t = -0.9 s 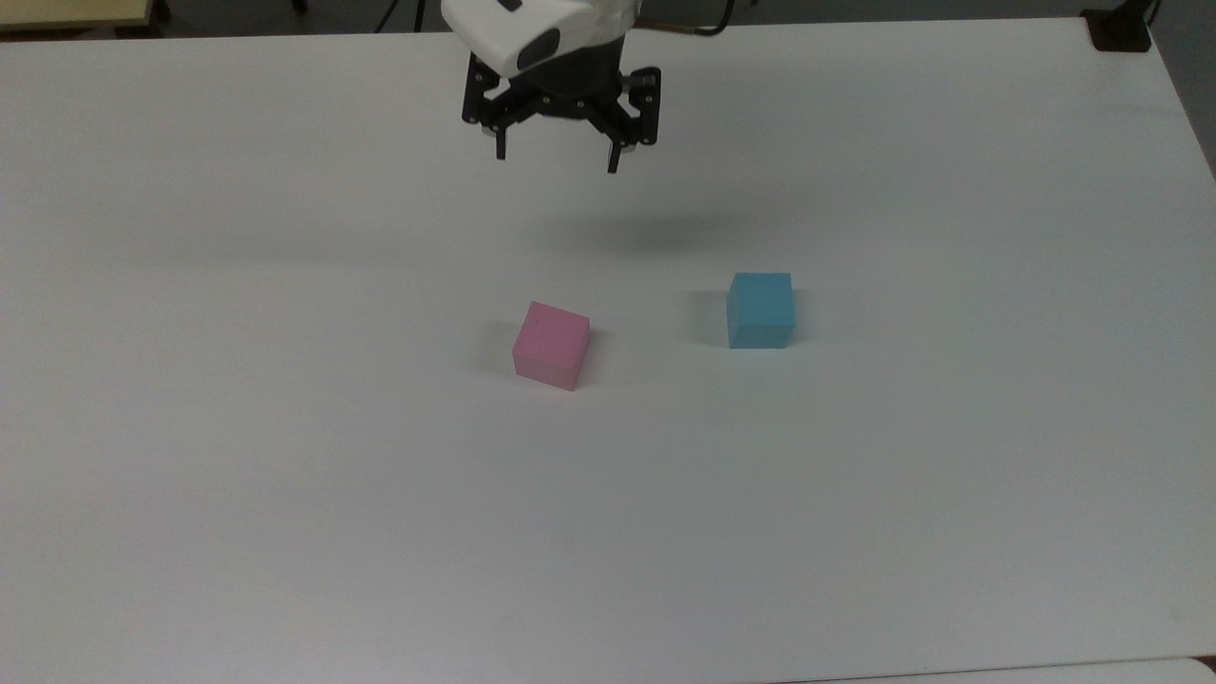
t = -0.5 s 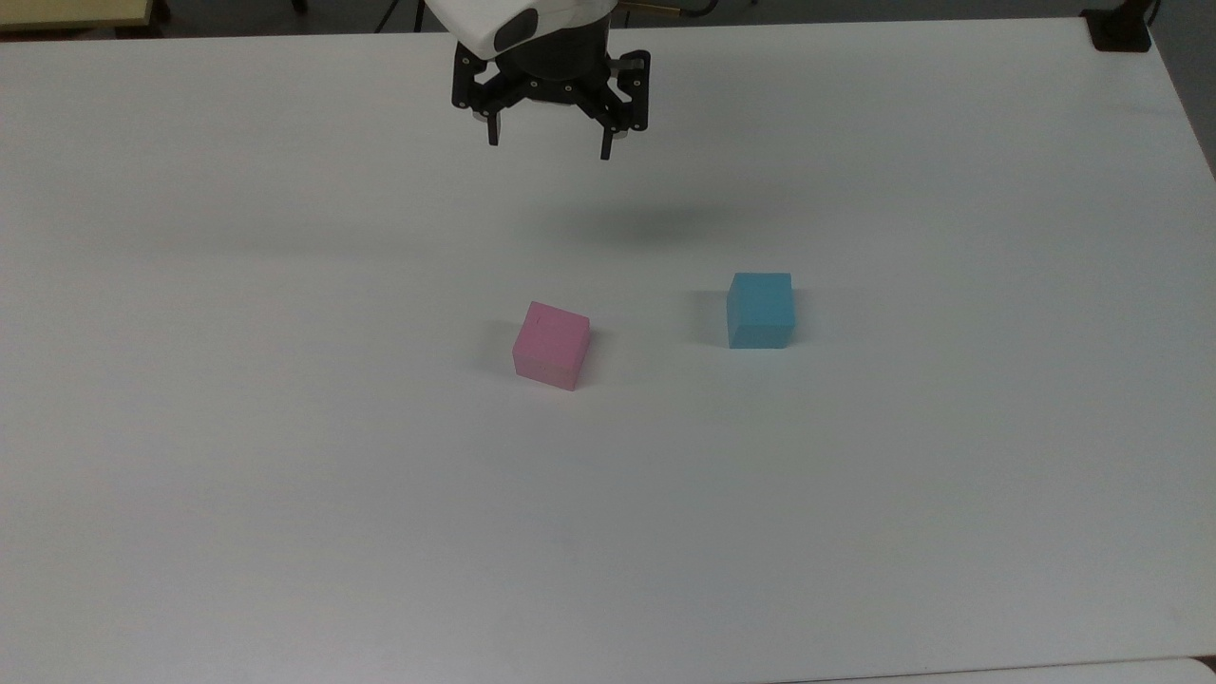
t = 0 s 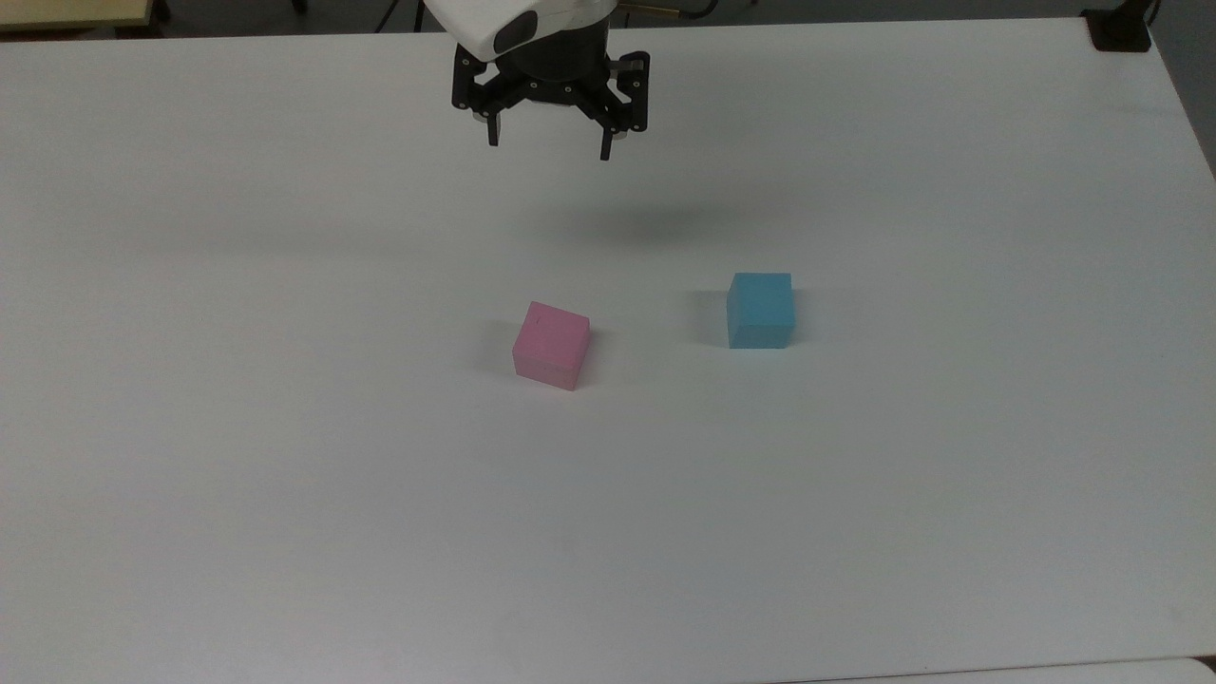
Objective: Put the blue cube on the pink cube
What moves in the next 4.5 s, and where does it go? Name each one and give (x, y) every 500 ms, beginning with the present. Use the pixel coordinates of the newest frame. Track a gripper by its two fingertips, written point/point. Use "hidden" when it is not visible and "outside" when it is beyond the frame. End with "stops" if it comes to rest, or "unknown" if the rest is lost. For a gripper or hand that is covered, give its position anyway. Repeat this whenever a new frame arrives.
blue cube: (760, 310) (760, 310) (760, 310) (760, 310) (757, 317) (693, 327) (566, 330) (546, 316) stops
black robot gripper: (494, 144)/(604, 160) (557, 182)/(661, 189) (651, 235)/(747, 234) (719, 281)/(809, 280) (726, 307)/(801, 306) (661, 323)/(726, 322) (534, 325)/(600, 328) (508, 311)/(592, 315) (489, 291)/(591, 295) (462, 129)/(578, 139)

